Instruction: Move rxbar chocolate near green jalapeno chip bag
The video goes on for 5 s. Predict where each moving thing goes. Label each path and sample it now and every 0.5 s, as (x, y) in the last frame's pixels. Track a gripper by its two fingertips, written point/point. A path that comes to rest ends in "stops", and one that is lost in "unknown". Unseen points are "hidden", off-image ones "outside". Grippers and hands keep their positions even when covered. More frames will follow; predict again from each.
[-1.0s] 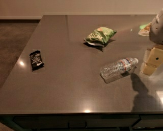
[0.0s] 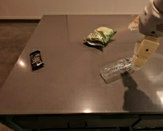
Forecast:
robot gripper: (129, 28)/(135, 69) (110, 25)/(118, 63) (91, 27)/(102, 62) (77, 29)/(93, 60) (64, 32)/(86, 59) (54, 36)/(81, 60) (50, 39)/(80, 62) (45, 43)/(77, 63) (39, 45)/(72, 60) (30, 50)/(65, 60) (23, 53)/(59, 60)

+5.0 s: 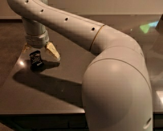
black rxbar chocolate bar: (36, 60) (36, 60) (36, 60) (36, 58) (37, 56) (43, 48) (50, 41) (61, 37) (72, 35) (78, 37) (81, 40)
robot gripper: (23, 53)/(59, 60) (22, 58)/(53, 61) (28, 62)/(45, 63) (29, 61)/(42, 61) (31, 58)/(42, 58) (36, 50)/(47, 51) (44, 41)/(53, 43) (55, 37)/(64, 40) (66, 35)/(75, 38) (72, 38)/(81, 40) (75, 40)/(84, 43)

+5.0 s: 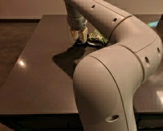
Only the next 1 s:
black rxbar chocolate bar: (81, 40) (82, 45) (82, 46)
robot gripper: (75, 40)/(84, 43) (74, 40)/(90, 45) (69, 36)/(98, 46)

